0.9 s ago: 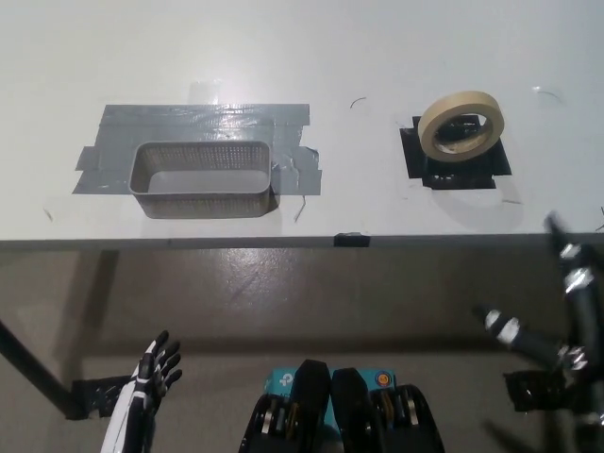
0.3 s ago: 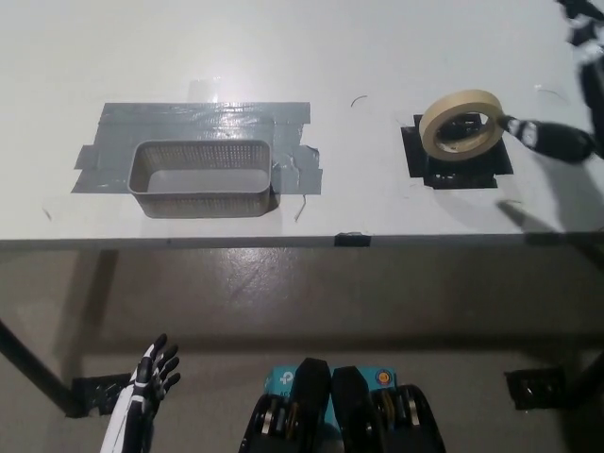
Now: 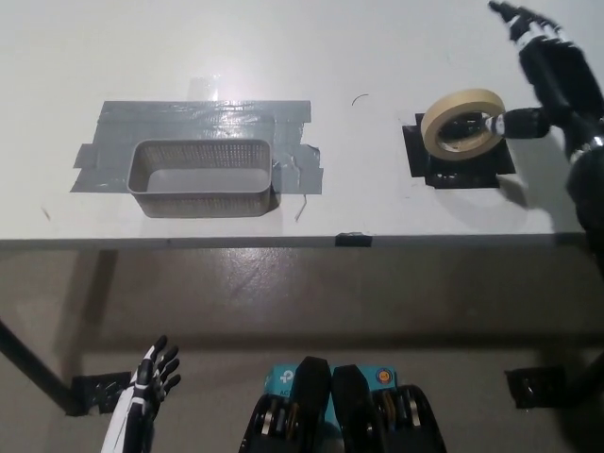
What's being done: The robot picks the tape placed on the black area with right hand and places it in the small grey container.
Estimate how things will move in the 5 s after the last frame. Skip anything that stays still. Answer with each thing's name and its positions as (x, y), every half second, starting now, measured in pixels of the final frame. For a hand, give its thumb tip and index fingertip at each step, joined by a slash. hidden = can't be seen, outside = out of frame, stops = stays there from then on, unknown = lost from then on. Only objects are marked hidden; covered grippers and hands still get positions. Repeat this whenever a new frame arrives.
beige masking tape roll: (462, 125) (462, 125) (462, 125) (462, 125) (464, 125) (465, 126) (440, 118) (328, 92) (230, 115) (218, 142) (218, 175)
left robot hand: (147, 360)/(163, 338) (147, 361)/(164, 339) (148, 361)/(164, 339) (173, 362)/(163, 339) (172, 361)/(162, 338) (171, 357)/(162, 334) (172, 353)/(162, 330) (177, 355)/(169, 332) (191, 359)/(185, 335) (201, 365)/(198, 333) (204, 363)/(202, 331)
right robot hand: (478, 125)/(491, 5) (477, 148)/(473, 48) (479, 133)/(470, 40) (469, 126)/(449, 36) (458, 134)/(452, 74) (453, 134)/(454, 93) (434, 116)/(425, 74) (331, 91)/(304, 31) (233, 113)/(201, 60) (218, 139)/(188, 84) (222, 184)/(198, 113)

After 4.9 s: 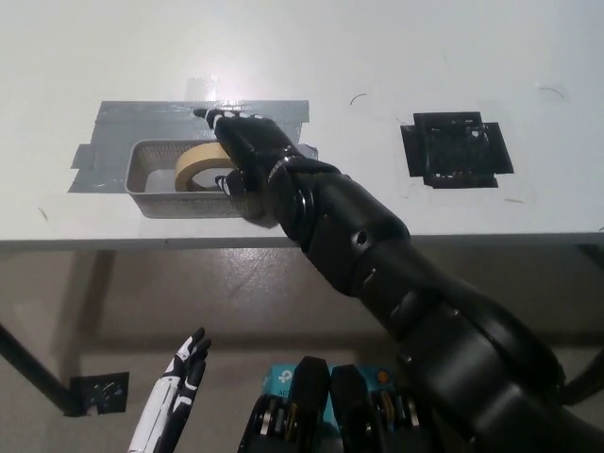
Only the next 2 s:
beige masking tape roll: (219, 175) (214, 176) (204, 176) (196, 178) (198, 178)
left robot hand: (203, 362)/(202, 330) (210, 366)/(204, 334) (207, 362)/(205, 331) (197, 351)/(196, 326) (187, 345)/(183, 322)
right robot hand: (217, 180)/(195, 112) (240, 199)/(209, 118) (310, 228)/(289, 119) (380, 336)/(390, 222) (406, 398)/(439, 297)

